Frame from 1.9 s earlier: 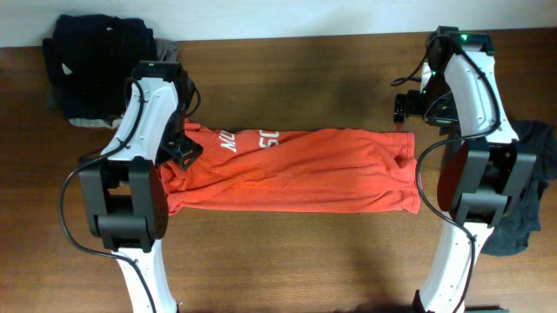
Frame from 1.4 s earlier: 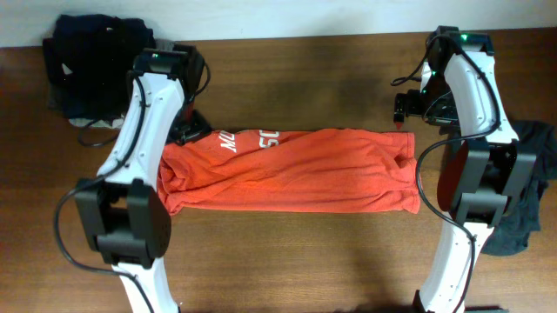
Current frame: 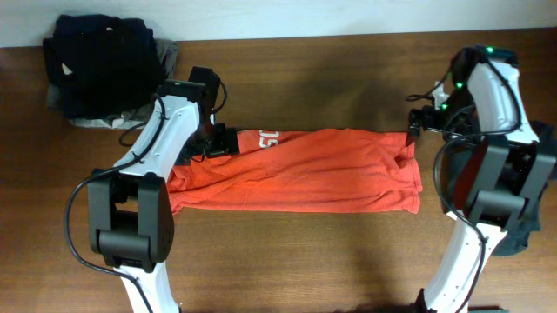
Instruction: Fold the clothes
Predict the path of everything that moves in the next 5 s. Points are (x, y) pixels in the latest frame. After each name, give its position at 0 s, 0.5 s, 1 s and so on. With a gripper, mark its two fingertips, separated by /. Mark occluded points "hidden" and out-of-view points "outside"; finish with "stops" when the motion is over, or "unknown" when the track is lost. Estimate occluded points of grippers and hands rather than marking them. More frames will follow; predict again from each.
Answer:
red T-shirt with white lettering: (288, 171) (288, 171) (288, 171) (288, 171) (288, 171) (304, 169) (330, 166) (325, 167) (315, 168) stops
robot's right gripper: (407, 144)/(445, 153) (400, 151)/(430, 160) (394, 162)/(422, 171) (386, 168)/(411, 178) (381, 174)/(393, 183) (395, 174)/(396, 175) (451, 163)/(452, 164) (420, 156)/(421, 156) (385, 161)/(387, 161) (374, 166)/(388, 165) (384, 135)/(413, 140)

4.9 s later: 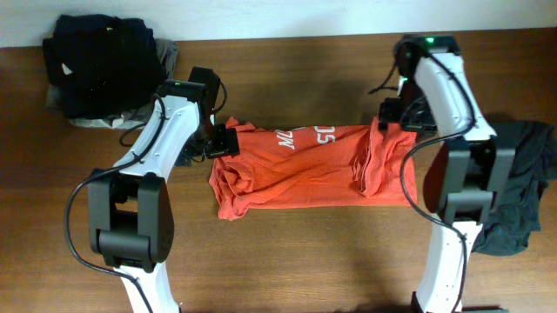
robot's right gripper: (384, 138)/(414, 141) (355, 141)/(383, 144) (363, 147)/(378, 149) (372, 149)/(372, 149) (365, 151)/(366, 151) (353, 155)/(353, 155) (331, 158)/(360, 157) (358, 136)/(399, 136) (392, 141)/(423, 146) (381, 157)/(408, 161) (374, 165)/(386, 168)

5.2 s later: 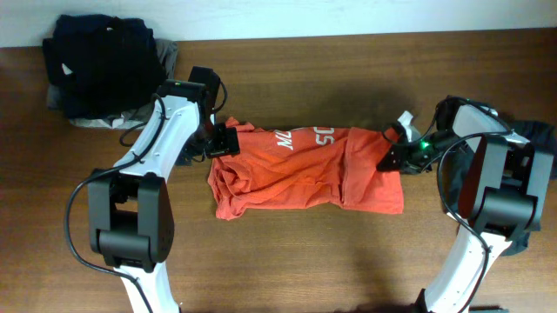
red T-shirt with white lettering: (305, 170) (339, 166) (344, 165) (330, 165) stops
robot's left gripper: (191, 163)/(230, 155) (191, 163)/(230, 155) (191, 163)/(230, 155) (191, 163)/(230, 155) (191, 163)/(230, 155) (191, 163)/(230, 155) (191, 163)/(230, 155) (191, 162)/(231, 154) (191, 162)/(231, 154) (199, 161)/(237, 152) (236, 164)/(267, 157)
robot's right gripper: (378, 168)/(382, 170) (416, 159)/(417, 159) (404, 149)/(404, 149) (356, 156)/(384, 150) (345, 154)/(379, 149) (346, 177)/(346, 177) (345, 180)/(345, 180) (365, 161)/(365, 161) (360, 197)/(360, 197) (366, 164)/(390, 169) (363, 153)/(402, 160)

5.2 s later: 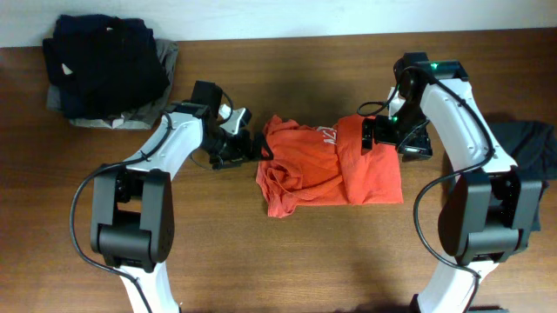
red T-shirt with white lettering: (328, 164) (328, 164) (331, 164) (324, 165) (306, 165) (249, 160) (245, 155) (267, 155) (272, 153) stops
robot's left gripper: (242, 163)/(272, 157) (256, 168)/(281, 159) (282, 169)/(309, 162) (289, 164)/(291, 164) (259, 166)/(260, 165) (200, 157)/(201, 157) (210, 127)/(211, 127) (269, 136)/(286, 139) (244, 131)/(284, 141) (186, 136)/(225, 128) (187, 150)/(226, 142)
robot's right gripper: (363, 153)/(402, 160) (363, 155)/(403, 162) (363, 156)/(403, 163) (363, 156)/(403, 163) (363, 156)/(403, 163) (363, 155)/(403, 162) (363, 154)/(403, 162) (363, 154)/(402, 161) (363, 154)/(402, 161) (336, 142)/(373, 146) (308, 114)/(341, 118)

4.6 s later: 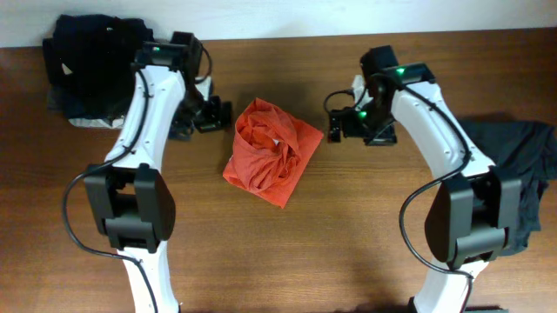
robot's left gripper: (194, 141)/(232, 135) (174, 152)/(213, 141) (165, 154)/(204, 142) (165, 154)/(204, 142) (165, 154)/(204, 142) (166, 154)/(205, 142) (174, 152)/(214, 141) stops
robot's right gripper: (329, 139)/(366, 142) (297, 110)/(330, 112) (263, 129)/(297, 118) (278, 126)/(289, 122) (308, 125)/(309, 124) (334, 116)/(346, 114) (285, 118)/(305, 113) (273, 133)/(292, 127) (277, 137)/(296, 131) (293, 132)/(298, 130) (313, 120)/(314, 120)

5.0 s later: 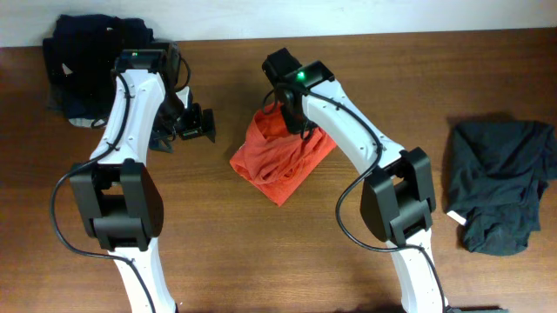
red T-shirt with white lettering: (282, 150) (282, 150) (283, 150) (283, 150) (283, 150) (283, 150) (285, 151) (285, 157) (281, 171) stops
robot's left gripper: (173, 151)/(212, 141) (173, 152)/(212, 141) (206, 148)/(244, 150) (251, 148)/(284, 168) (259, 150)/(290, 174) (265, 164)/(278, 174) (266, 174)/(266, 174) (263, 181)/(263, 181) (279, 192)/(287, 196) (280, 180)/(299, 189) (186, 137)/(229, 131)
robot's right gripper: (313, 120)/(314, 120) (322, 138)/(335, 133) (333, 109)/(373, 114) (365, 101)/(402, 113) (364, 101)/(401, 113) (364, 102)/(401, 113) (366, 102)/(403, 113) (365, 102)/(403, 113) (366, 102)/(403, 113) (361, 103)/(398, 115) (314, 120)/(347, 124)

